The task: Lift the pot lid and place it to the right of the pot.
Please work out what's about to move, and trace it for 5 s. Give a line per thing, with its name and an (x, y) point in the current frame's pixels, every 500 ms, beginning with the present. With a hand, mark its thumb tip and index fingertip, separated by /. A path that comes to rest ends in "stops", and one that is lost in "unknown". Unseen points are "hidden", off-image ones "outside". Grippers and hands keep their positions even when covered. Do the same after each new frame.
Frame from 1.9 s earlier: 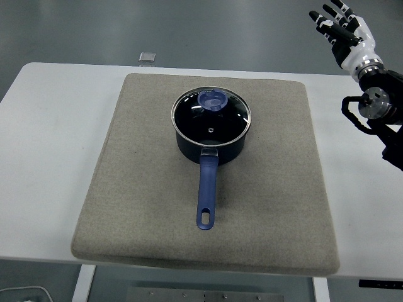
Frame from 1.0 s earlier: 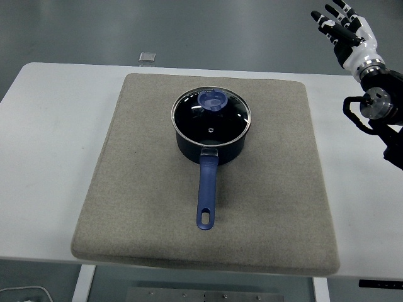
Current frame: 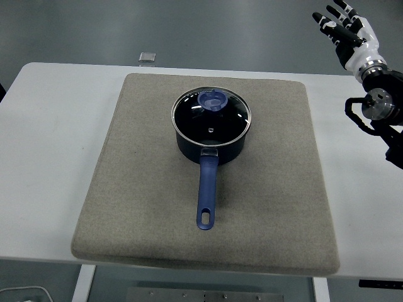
white and black robot hand: (321, 28)/(314, 14) (313, 25)/(308, 13) (281, 19)/(283, 1) (251, 42)/(228, 4) (227, 68)/(185, 24) (230, 93)/(182, 62) (234, 104)/(185, 79) (232, 110)/(184, 85) (230, 115)/(183, 90) (238, 114)/(192, 92) (239, 113)/(193, 94)

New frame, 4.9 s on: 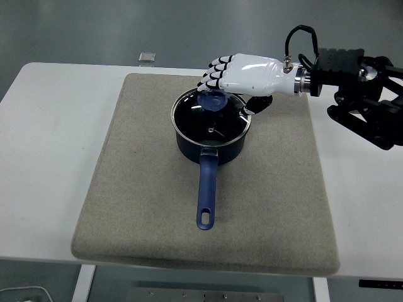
white and black robot hand: (241, 114)/(195, 94) (234, 111)/(187, 93) (236, 115)/(189, 98) (237, 117)/(190, 101) (233, 116)/(186, 99) (229, 113)/(182, 95) (228, 113)/(182, 95) (231, 112)/(187, 97) (231, 110)/(188, 96) (230, 111)/(188, 99) (233, 114)/(188, 101)

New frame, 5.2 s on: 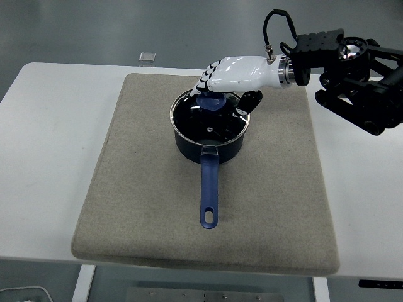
glass lid with blue knob: (210, 116) (208, 115) (206, 115) (209, 117) (231, 108) (229, 108) (222, 110) (221, 111) (219, 108) stops
white and black robot hand: (235, 115)/(188, 100) (234, 115)/(186, 102) (229, 117)/(187, 105) (218, 119)/(190, 110) (219, 103)/(201, 99) (216, 99)/(198, 94) (214, 96)/(198, 94) (220, 100)/(172, 73) (223, 101)/(176, 82) (225, 97)/(179, 72) (227, 103)/(179, 82)

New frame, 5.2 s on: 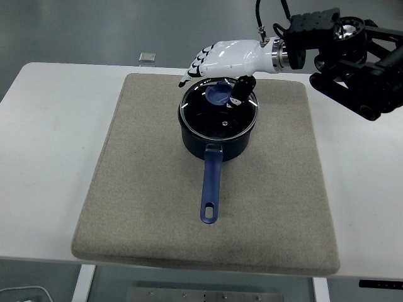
white and black robot hand: (228, 105)/(179, 86) (231, 106)/(183, 90) (235, 107)/(187, 94) (239, 107)/(192, 95) (243, 108)/(196, 97) (245, 112)/(198, 101) (243, 114)/(194, 104) (235, 111)/(186, 100) (231, 108)/(184, 98) (236, 108)/(189, 99) (238, 108)/(195, 100)

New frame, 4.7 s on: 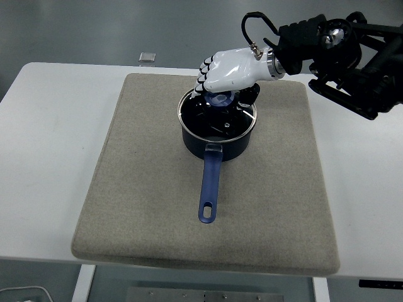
glass lid with blue knob: (217, 113) (217, 113) (219, 113) (219, 114) (219, 106) (234, 80) (259, 60) (280, 64) (287, 83) (288, 100) (286, 109)
white and black robot hand: (238, 108)/(191, 99) (237, 108)/(196, 101) (235, 108)/(200, 104) (232, 110)/(199, 105) (231, 103)/(200, 99) (242, 79)/(219, 75) (265, 60)/(246, 54) (284, 64)/(267, 58) (291, 84)/(275, 78) (293, 99)/(276, 94) (290, 109)/(275, 104)

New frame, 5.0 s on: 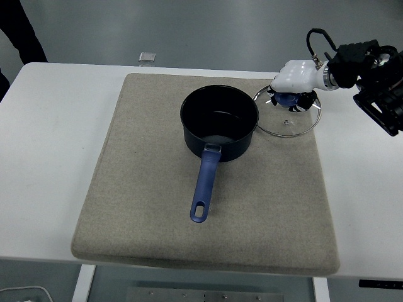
glass lid with blue knob: (286, 109) (283, 114) (281, 117) stops
white and black robot hand: (290, 109)/(275, 104) (286, 113)/(271, 108) (285, 117)/(269, 111) (284, 119)/(269, 113) (287, 117)/(264, 106) (291, 105)/(255, 85) (278, 78)/(244, 53) (251, 40)/(224, 0) outside outside (291, 2)/(283, 0)

